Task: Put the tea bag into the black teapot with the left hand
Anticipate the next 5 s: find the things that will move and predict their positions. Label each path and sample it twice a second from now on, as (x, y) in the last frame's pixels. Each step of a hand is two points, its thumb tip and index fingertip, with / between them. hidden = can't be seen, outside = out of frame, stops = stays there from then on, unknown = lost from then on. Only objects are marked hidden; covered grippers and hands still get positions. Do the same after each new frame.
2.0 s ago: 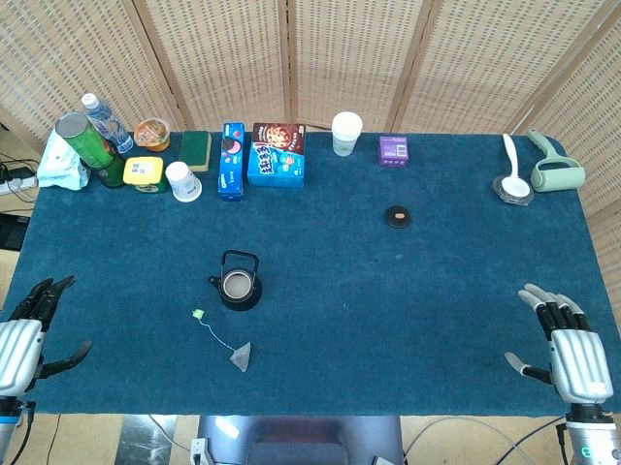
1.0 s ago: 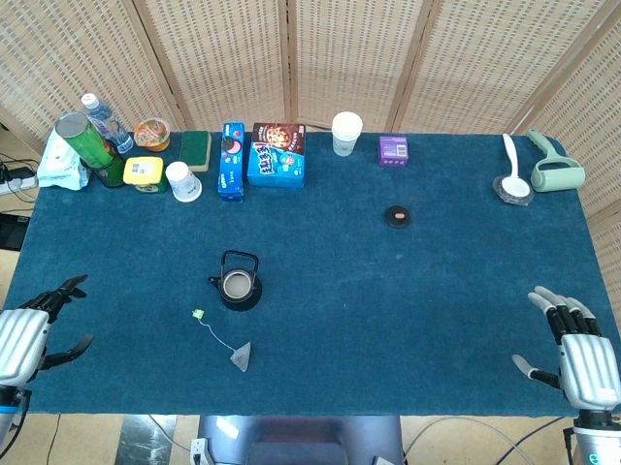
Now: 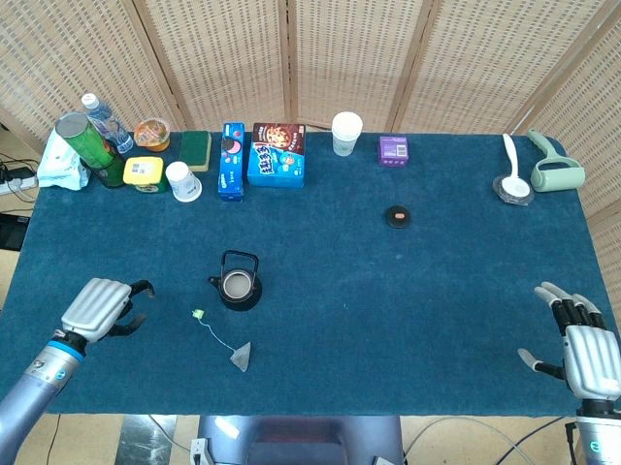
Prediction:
left robot hand: (145, 316)/(153, 295) (165, 311)/(170, 296) (179, 313)/(184, 300) (187, 316)/(192, 306) (191, 317)/(195, 308) (194, 318)/(197, 309) (196, 318)/(199, 310) stops
right robot hand: (519, 350)/(535, 289) (520, 349)/(537, 288) (521, 349)/(538, 288) (523, 350)/(542, 289) (528, 352)/(547, 292) (531, 353)/(552, 293) (534, 353)/(556, 294) (536, 354)/(558, 295) (537, 355)/(560, 296) (540, 356)/(562, 296) (541, 357)/(565, 297)

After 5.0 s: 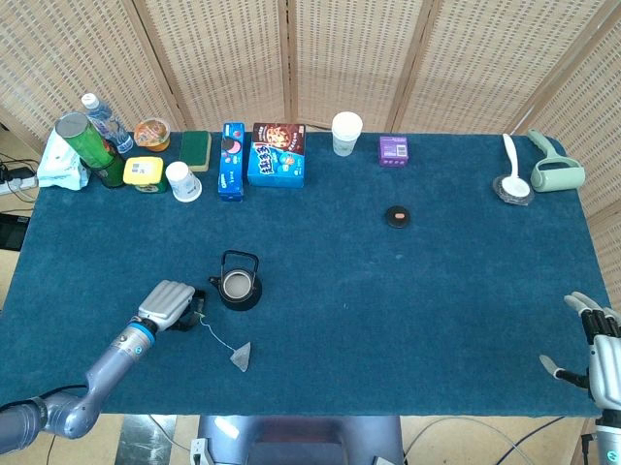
pyramid tea bag: (242, 357) (242, 357) (242, 344) (228, 311) (244, 286) (225, 290) (238, 280) stops
left robot hand: (199, 315)/(201, 312) (199, 308)/(202, 305) (206, 295)/(209, 291) (216, 282)/(219, 278) (219, 264)/(222, 259) (217, 260)/(220, 255) (213, 261)/(216, 257) (209, 272)/(212, 268) (190, 290)/(193, 286) (180, 310)/(183, 305) (181, 323)/(188, 300)

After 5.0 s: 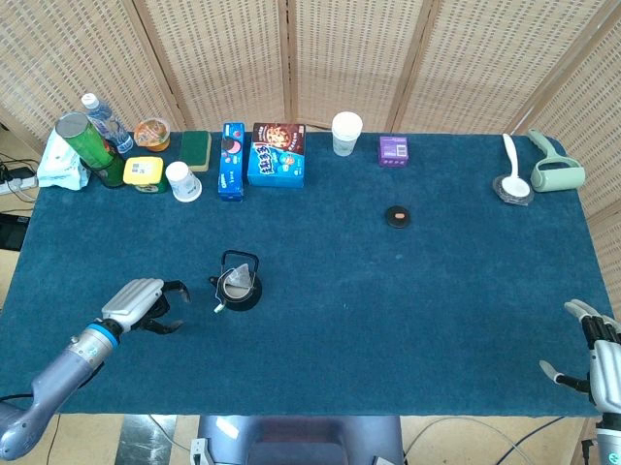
left robot hand: (181, 323)/(188, 300) (181, 307)/(197, 288) (190, 294)/(217, 267) (203, 294)/(232, 270) (213, 298)/(238, 274) (211, 306)/(236, 285) (213, 308)/(238, 287) (211, 302)/(237, 279) (196, 305)/(222, 278) (157, 298)/(167, 253) (93, 313)/(79, 257)
right robot hand: (540, 361)/(565, 304) (540, 361)/(563, 304) (545, 365)/(571, 308) (550, 366)/(577, 310) (551, 367)/(579, 311) (552, 368)/(580, 312) (554, 369)/(582, 313) (552, 368)/(579, 312) (546, 365)/(572, 309) (537, 360)/(560, 301) (514, 350)/(529, 290)

